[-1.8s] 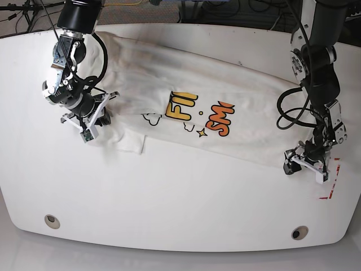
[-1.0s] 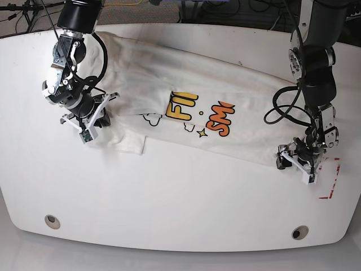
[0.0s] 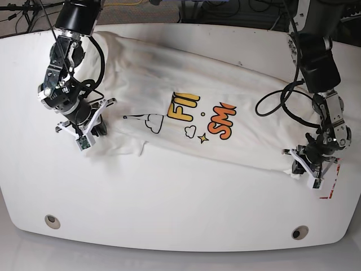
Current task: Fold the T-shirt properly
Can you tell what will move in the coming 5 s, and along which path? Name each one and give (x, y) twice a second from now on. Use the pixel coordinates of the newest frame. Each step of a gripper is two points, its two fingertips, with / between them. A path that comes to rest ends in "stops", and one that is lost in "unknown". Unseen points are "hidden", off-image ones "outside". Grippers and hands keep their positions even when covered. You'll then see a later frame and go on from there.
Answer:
white printed T-shirt: (189, 105) (189, 102) (195, 88) (195, 72) (196, 69) (197, 65) (198, 64) (199, 70) (199, 86) (193, 105) (192, 110)
robot's left gripper: (298, 176)/(297, 176) (308, 165)/(307, 164) (310, 145)/(309, 145) (315, 126)/(313, 126) (318, 109)/(306, 103) (330, 122)/(310, 112) (329, 89)/(315, 82) (329, 74)/(318, 69) (314, 94)/(303, 90) (306, 104)/(296, 101) (325, 107)/(309, 101)
robot's right gripper: (104, 136)/(102, 136) (103, 126)/(101, 127) (105, 99)/(104, 100) (107, 79)/(106, 79) (119, 63)/(100, 70) (121, 74)/(99, 82) (117, 72)/(113, 73) (119, 68)/(116, 69) (116, 93)/(113, 94) (100, 117)/(97, 118) (103, 121)/(100, 123)

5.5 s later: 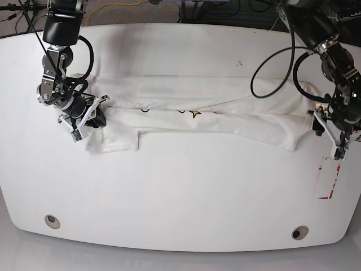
white printed T-shirt: (192, 110) (193, 111) (193, 111) (195, 112) (200, 116) (203, 116) (201, 111) (197, 106) (196, 103) stops
robot's left gripper: (338, 144)/(318, 139) (307, 157)/(290, 156) (295, 155)/(279, 154) (285, 155)/(284, 155) (300, 172)/(299, 172) (312, 161)/(311, 160) (316, 143)/(314, 143) (325, 125)/(308, 119) (334, 121)/(315, 116) (336, 122)/(317, 117) (331, 139)/(312, 132)
robot's right gripper: (104, 122)/(101, 123) (106, 123)/(103, 124) (106, 123)/(103, 124) (106, 123)/(103, 124) (106, 123)/(103, 124) (111, 124)/(108, 125) stops

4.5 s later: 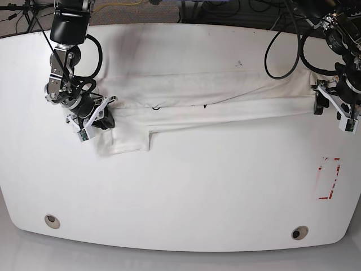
robot's left gripper: (336, 122)/(317, 117) (331, 139)/(312, 132) (325, 127)/(306, 119) (323, 105)/(306, 100) (315, 107)/(312, 107) (316, 115)/(311, 114) (312, 103)/(302, 101) (314, 107)/(304, 104) stops
robot's right gripper: (112, 123)/(109, 124) (112, 124)/(109, 125) (112, 124)/(109, 124) (114, 124)/(111, 125) (115, 123)/(112, 124) (115, 123)/(112, 124) (115, 122)/(112, 123) (114, 120)/(111, 121) (111, 126)/(83, 136) (109, 136)/(82, 141) (116, 138)/(90, 144)

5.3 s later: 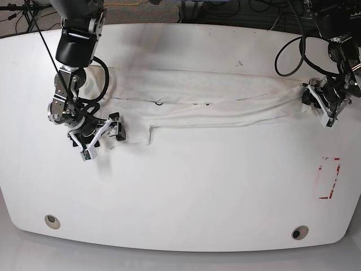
robot's left gripper: (314, 108)/(305, 105) (314, 108)/(305, 105) (311, 108)/(302, 104) (310, 108)/(300, 105) (310, 108)/(300, 105) (310, 109)/(300, 105) (310, 111)/(300, 108) (309, 111)/(299, 108) (309, 113)/(299, 110) (321, 132)/(306, 131) (329, 123)/(313, 121)
robot's right gripper: (123, 140)/(100, 145) (114, 141)/(113, 141) (120, 140)/(120, 141) (145, 113)/(141, 116) (160, 86)/(144, 102) (134, 101)/(120, 111) (111, 109)/(105, 112) (92, 101)/(85, 103) (99, 104)/(92, 108) (107, 103)/(101, 106) (107, 104)/(100, 106)

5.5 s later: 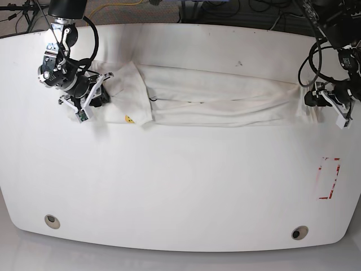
white printed T-shirt: (188, 96) (187, 96) (187, 96) (184, 98) (181, 100) (174, 100) (168, 99) (165, 98) (164, 98) (163, 98) (160, 99)
robot's left gripper: (324, 109)/(308, 109) (310, 116)/(294, 114) (299, 112)/(297, 111) (303, 125)/(301, 124) (280, 132)/(277, 130) (232, 128)/(229, 126) (221, 125)/(212, 118) (193, 131)/(179, 119) (233, 131)/(217, 120) (251, 122)/(236, 113) (250, 125)/(235, 119)
robot's right gripper: (107, 104)/(100, 106) (107, 104)/(101, 106) (107, 104)/(101, 106) (107, 105)/(102, 107) (108, 107)/(102, 109) (108, 107)/(103, 109) (108, 106)/(103, 108) (109, 105)/(103, 107) (108, 105)/(102, 107) (106, 112)/(99, 115) (70, 112)/(41, 111)

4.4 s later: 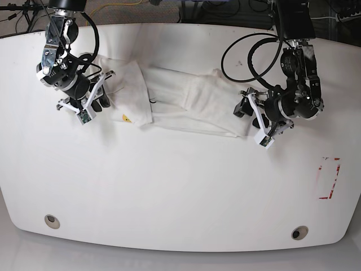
white printed T-shirt: (164, 98) (161, 99) (159, 99) (160, 98) (160, 98) (161, 100) (167, 105) (174, 111) (191, 115) (201, 118) (203, 117)
robot's right gripper: (108, 108)/(101, 111) (81, 112)/(50, 116) (59, 95)/(38, 86) (77, 87)/(60, 77) (104, 99)/(86, 92) (100, 95)/(93, 92) (91, 96)/(88, 96) (117, 114)/(113, 115) (162, 129)/(158, 131) (209, 129)/(205, 131) (221, 131)/(205, 143)

